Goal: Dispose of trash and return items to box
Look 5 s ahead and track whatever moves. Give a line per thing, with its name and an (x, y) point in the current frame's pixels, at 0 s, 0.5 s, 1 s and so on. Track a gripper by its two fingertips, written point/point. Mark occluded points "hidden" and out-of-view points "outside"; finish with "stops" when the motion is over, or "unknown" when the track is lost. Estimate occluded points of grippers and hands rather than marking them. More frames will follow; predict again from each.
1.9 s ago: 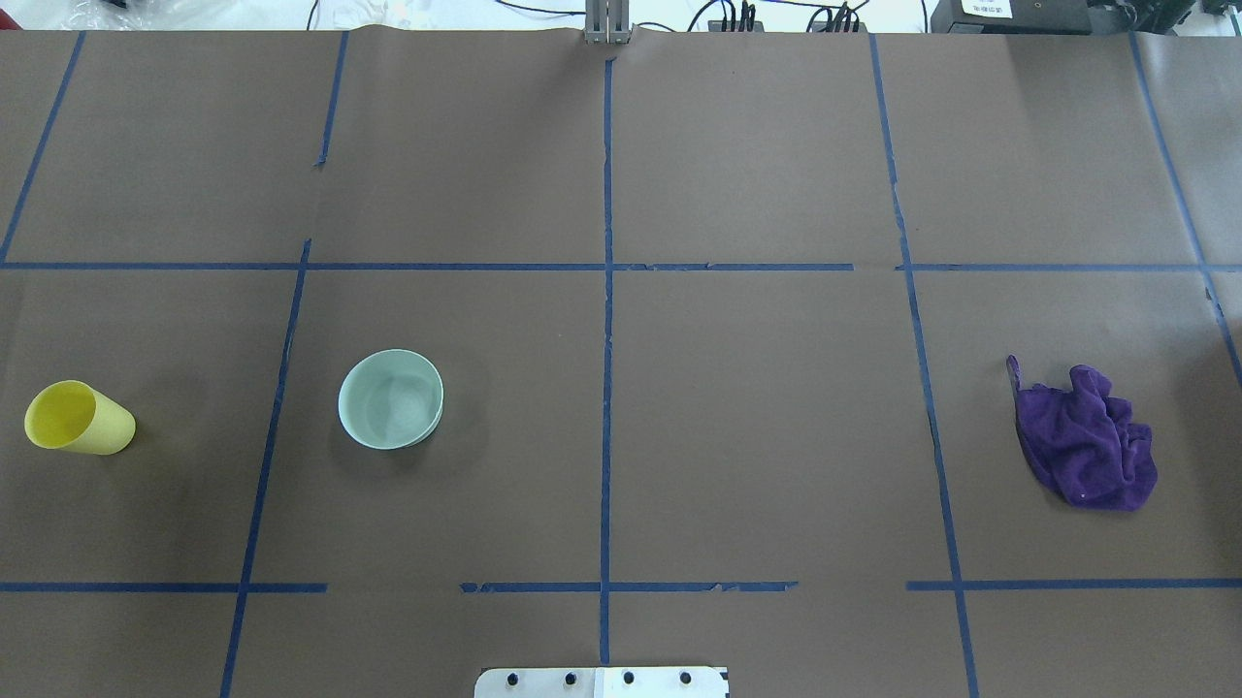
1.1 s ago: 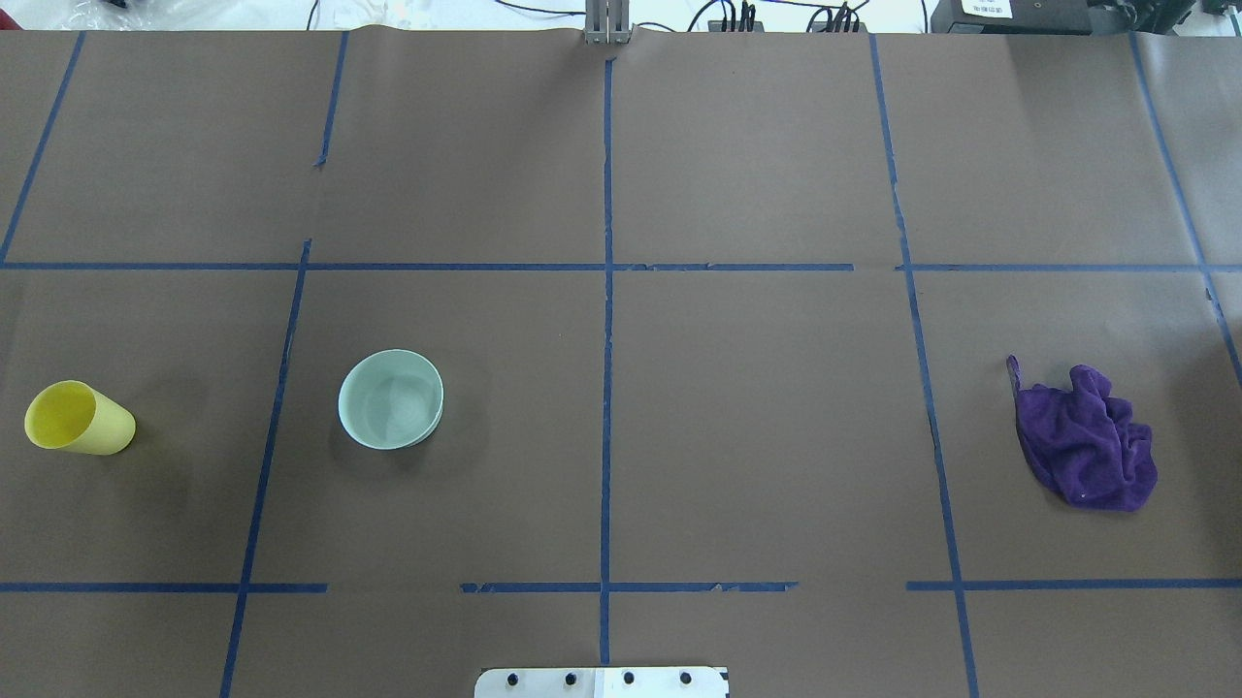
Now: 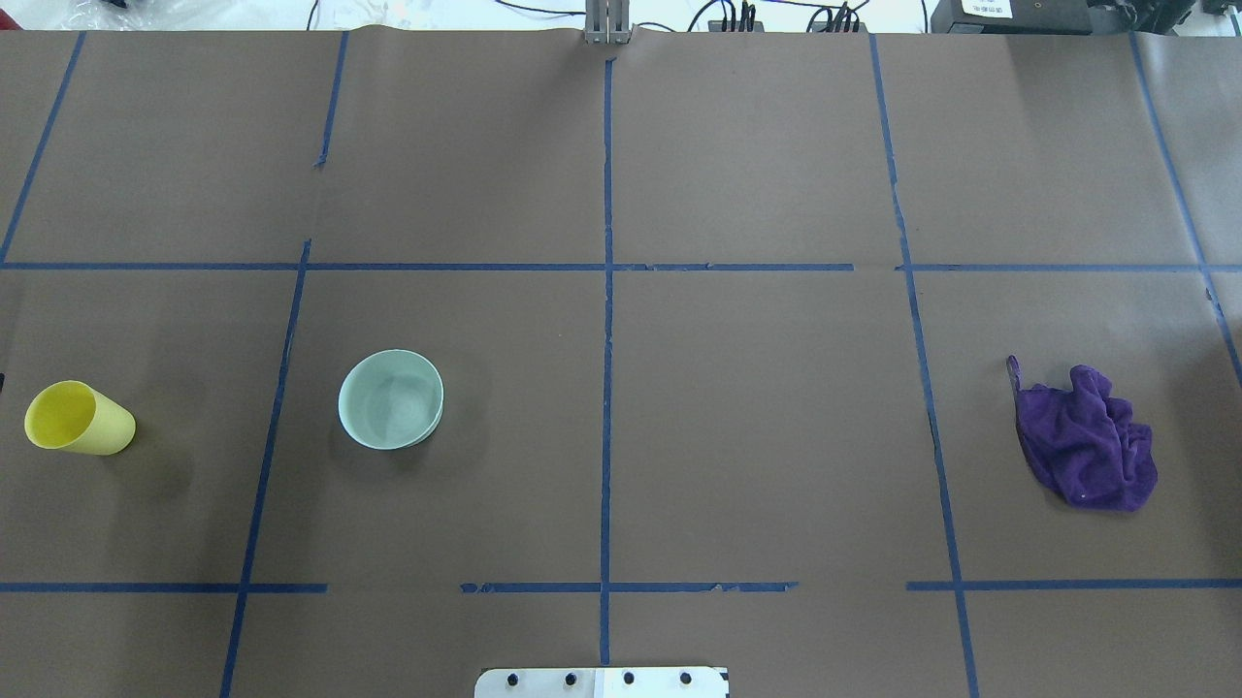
yellow cup: (80, 419) (80, 419) (80, 419) (80, 419) (80, 419) (80, 419) (89, 409) (84, 400) (37, 319) (4, 250) hidden
robot's left gripper: outside outside/(35, 407) outside/(58, 416) outside/(70, 414) (11, 421)/(78, 416) (38, 423)/(83, 419) (66, 416)/(69, 415) (65, 408)/(67, 408) (5, 331)/(8, 331) outside outside
robot's right gripper: outside outside outside outside outside outside outside outside outside (1170, 346)/(1234, 352) (1118, 415)/(1183, 415)

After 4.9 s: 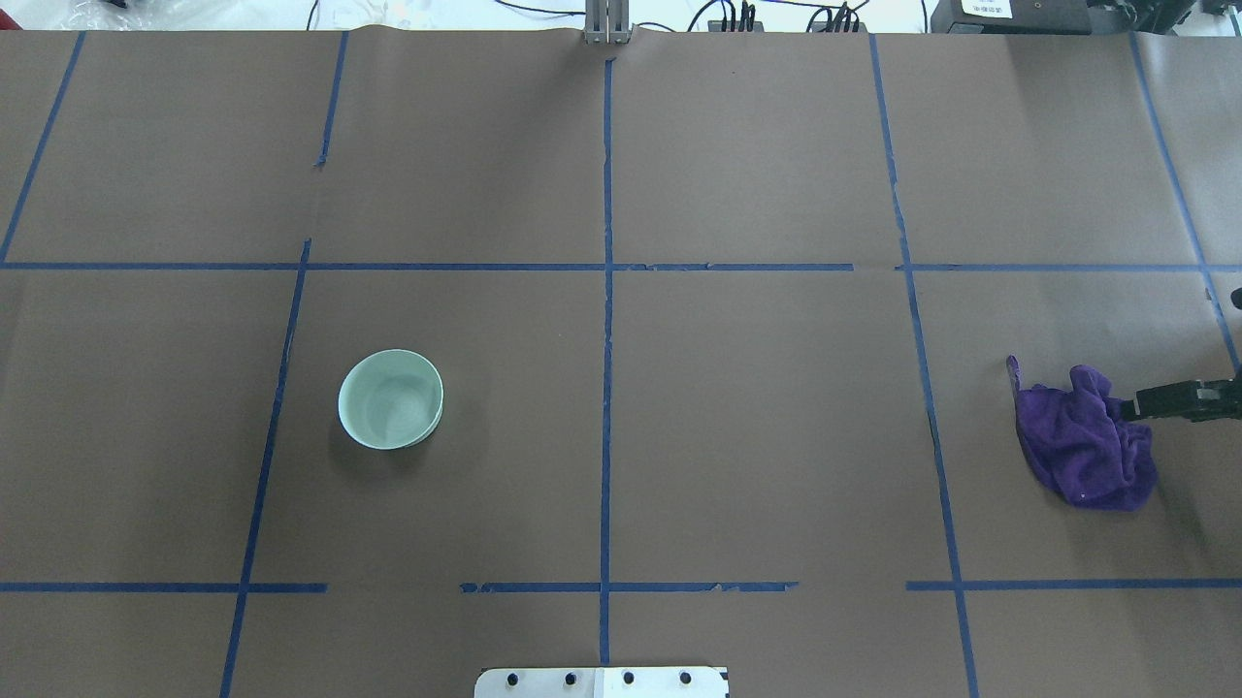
purple cloth: (1085, 440) (1085, 440) (1083, 440) (1079, 431) (1116, 374) (1170, 298) (1223, 222) hidden hidden hidden hidden
robot's right gripper: (1130, 406)/(1194, 407) (1077, 434)/(1142, 431) (1059, 435)/(1119, 430) (1082, 431)/(1093, 430) (1126, 371)/(1135, 372) (1217, 298)/(1226, 298) outside outside outside outside outside

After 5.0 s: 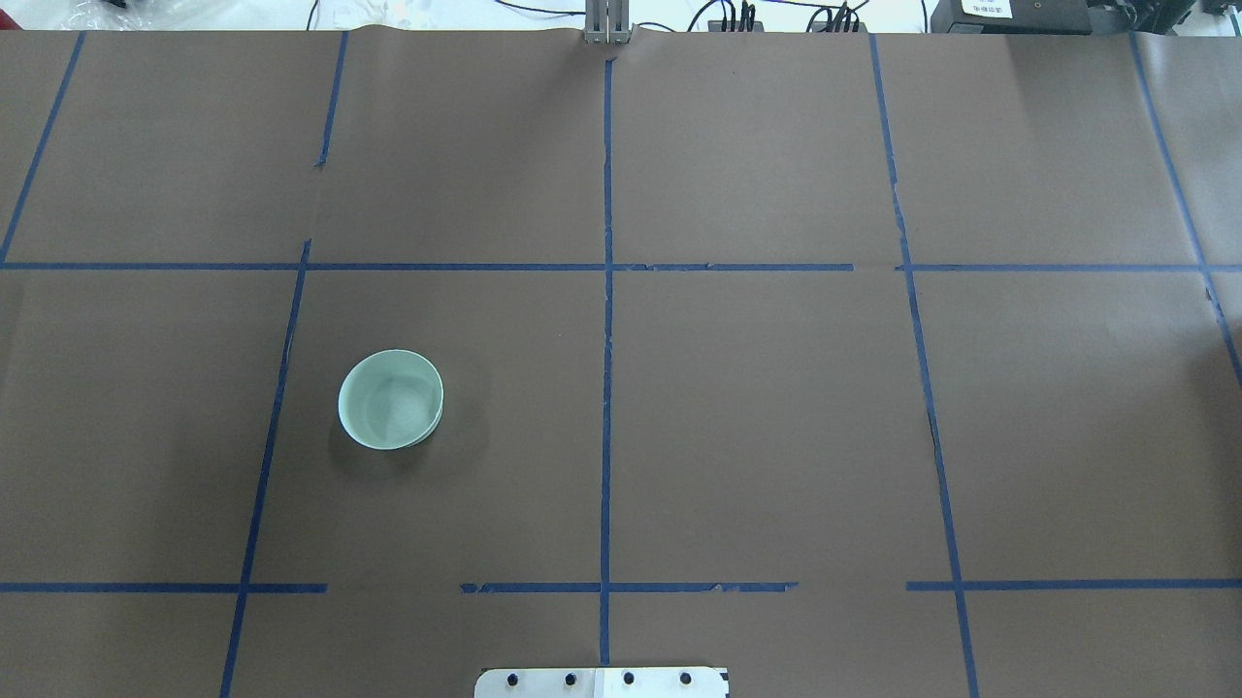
pale green bowl: (390, 399) (390, 399) (390, 399) (390, 399) (390, 399) (390, 399) (391, 399) (377, 384) (289, 314) (169, 285) hidden
robot's left gripper: outside (13, 286)/(81, 292) (109, 335)/(178, 334) (229, 384)/(300, 377) (310, 404)/(379, 395) (320, 415)/(388, 406) (337, 414)/(377, 410) (351, 404)/(353, 404) (254, 323)/(257, 323) (82, 278)/(84, 278) outside

